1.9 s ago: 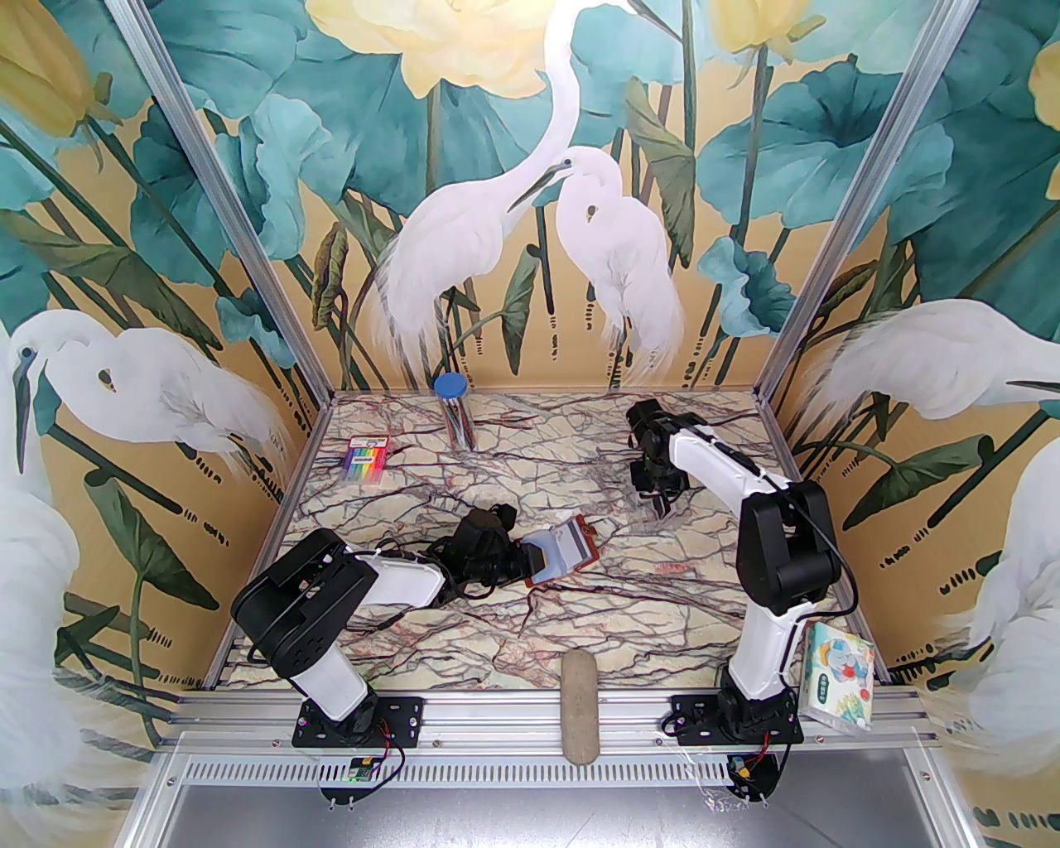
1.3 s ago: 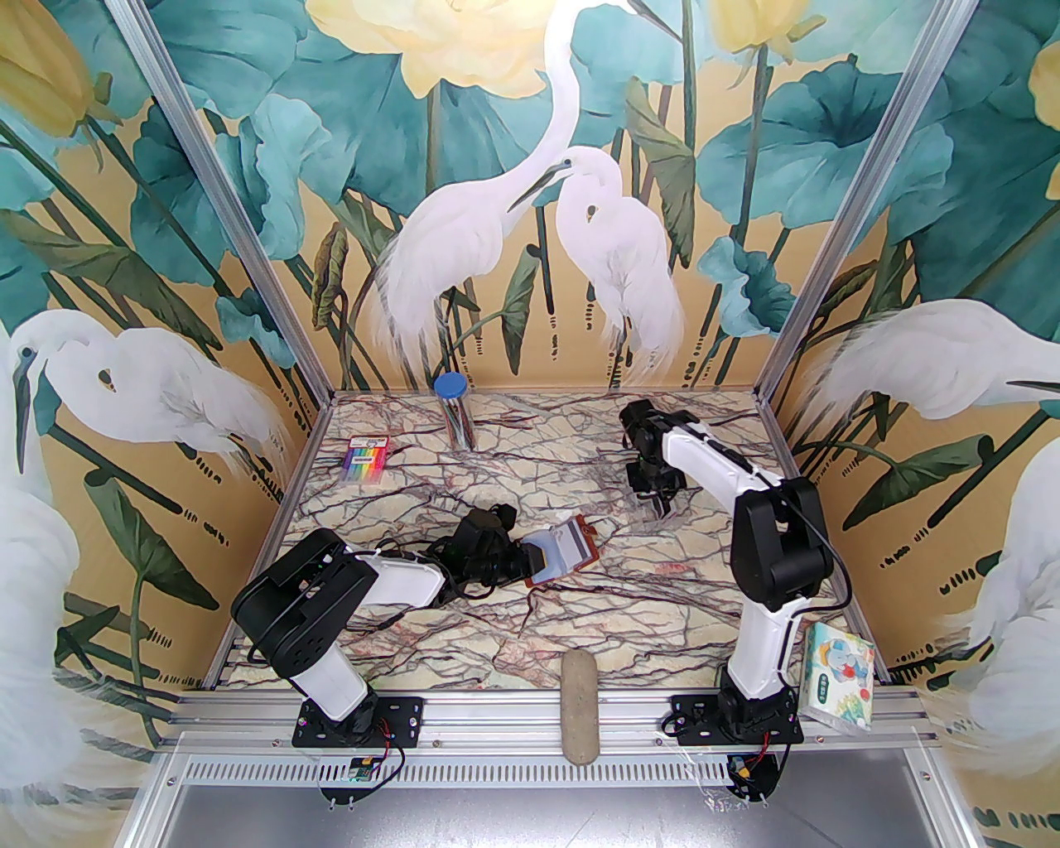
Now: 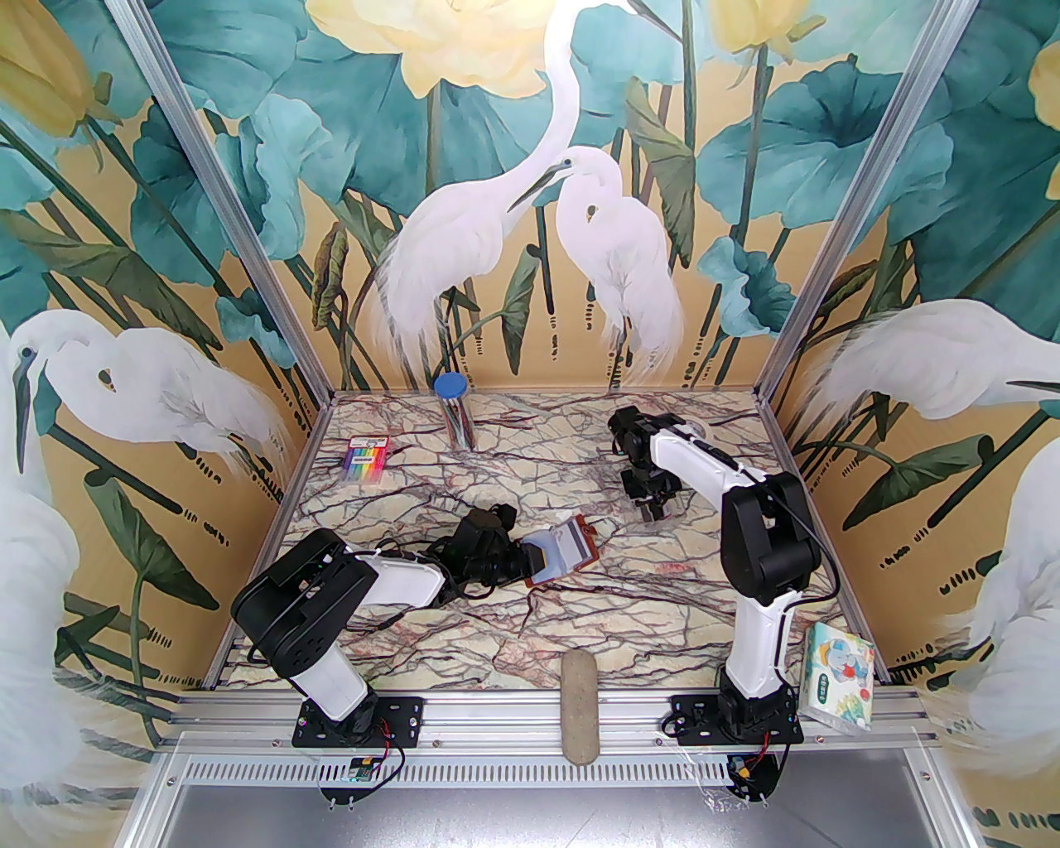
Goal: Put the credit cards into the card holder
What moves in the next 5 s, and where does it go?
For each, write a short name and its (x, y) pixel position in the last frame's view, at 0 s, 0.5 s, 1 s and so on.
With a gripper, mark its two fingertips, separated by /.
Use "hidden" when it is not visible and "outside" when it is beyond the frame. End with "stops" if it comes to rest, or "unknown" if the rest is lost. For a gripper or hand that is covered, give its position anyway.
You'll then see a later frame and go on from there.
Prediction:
black credit card: (643, 502) (640, 504) (638, 504) (633, 497) (629, 482) (633, 486) (613, 512) (568, 541) (560, 547) (556, 551) (550, 553)
left gripper: (543, 563)/(540, 553) (543, 563)/(540, 553) (543, 563)/(540, 553) (543, 563)/(540, 553) (543, 563)/(540, 553) (540, 565)/(537, 555) (528, 568)/(525, 558) (516, 569)/(513, 558) (520, 571)/(517, 560) (514, 564)/(511, 554) (503, 555)/(501, 545)
right gripper: (638, 500)/(649, 499) (633, 501)/(644, 499) (631, 501)/(639, 500) (629, 496)/(634, 495) (628, 486)/(633, 485) (632, 485)/(637, 484) (615, 504)/(618, 501) (575, 533)/(573, 528) (569, 539)/(566, 534) (565, 544)/(562, 539) (557, 546)/(555, 541)

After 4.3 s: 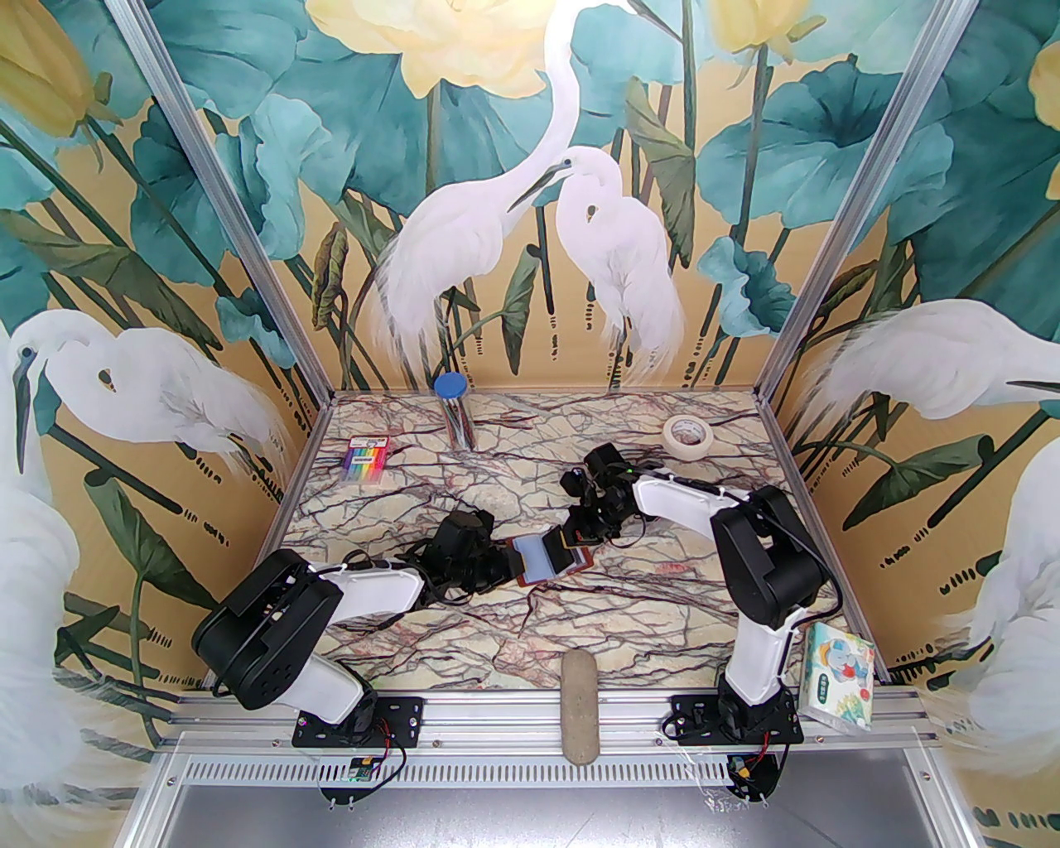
left gripper: (522, 568)/(518, 558) (499, 555)/(497, 545) (512, 555)/(510, 545) stops

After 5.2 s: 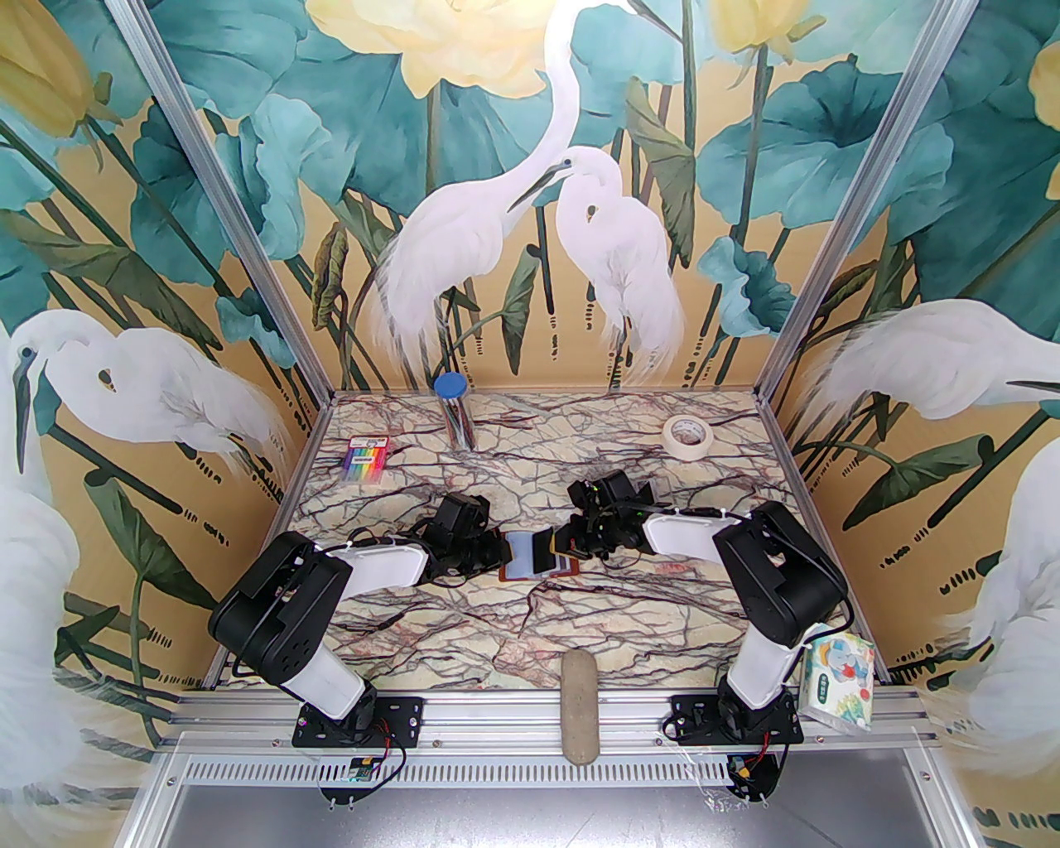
black credit card: (545, 550) (543, 551) (542, 553) (539, 553) (534, 553) (528, 553) (527, 553) stops

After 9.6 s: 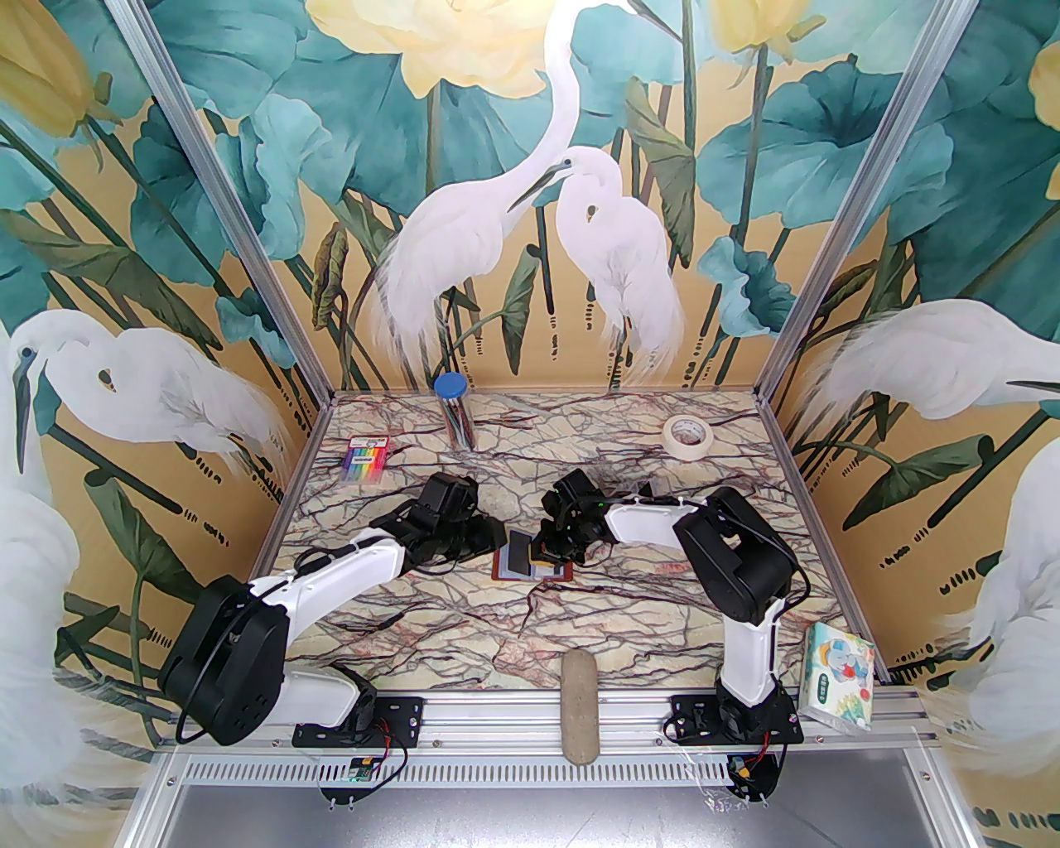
black credit card: (520, 553) (520, 553) (520, 553) (519, 553) (522, 552) (533, 550) (548, 552) stops
left gripper: (505, 543)/(503, 528) (510, 546)/(511, 529) (514, 549)/(518, 530) (517, 551)/(522, 534) (521, 550)/(526, 536) (534, 546)/(538, 532) (551, 544)/(554, 531) (547, 543)/(549, 528) (527, 546)/(528, 530) (519, 555)/(517, 541) (521, 559)/(518, 548)
right gripper: (532, 555)/(532, 548) (532, 555)/(532, 548) (532, 555)/(532, 548) (532, 555)/(532, 548) (533, 555)/(533, 548) (547, 545)/(547, 537) (573, 530)/(573, 522) (598, 518)/(599, 509) (621, 508)/(627, 503) (633, 499)/(644, 497) (635, 497)/(650, 496)

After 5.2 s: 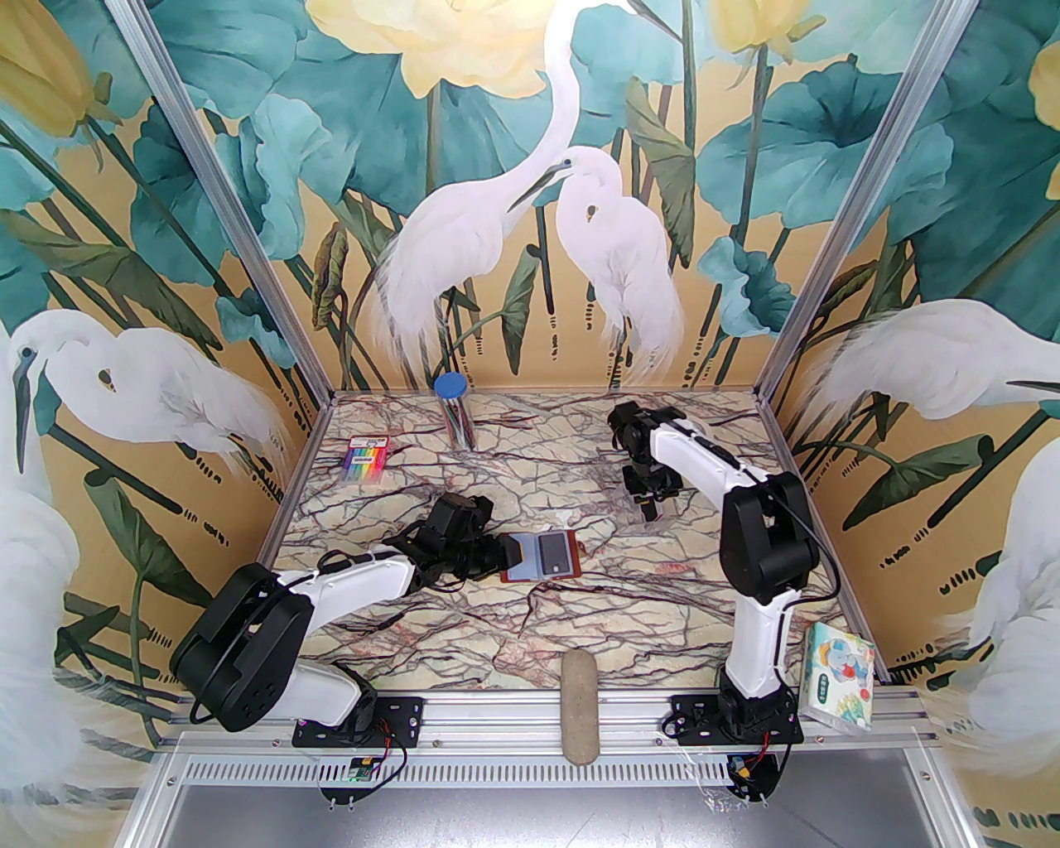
black credit card: (648, 502) (648, 502) (651, 500) (652, 501) (654, 501) (658, 500) (662, 499) (651, 489) (638, 481) (621, 483) (605, 489)
right gripper: (636, 499)/(651, 497) (638, 501)/(653, 499) (641, 499)/(656, 496) (642, 501)/(656, 497) (644, 501)/(657, 498) (648, 499)/(659, 496) (652, 497)/(661, 494) (647, 489)/(653, 487) (638, 482)/(643, 481) (621, 484)/(626, 483) (606, 489)/(611, 487)

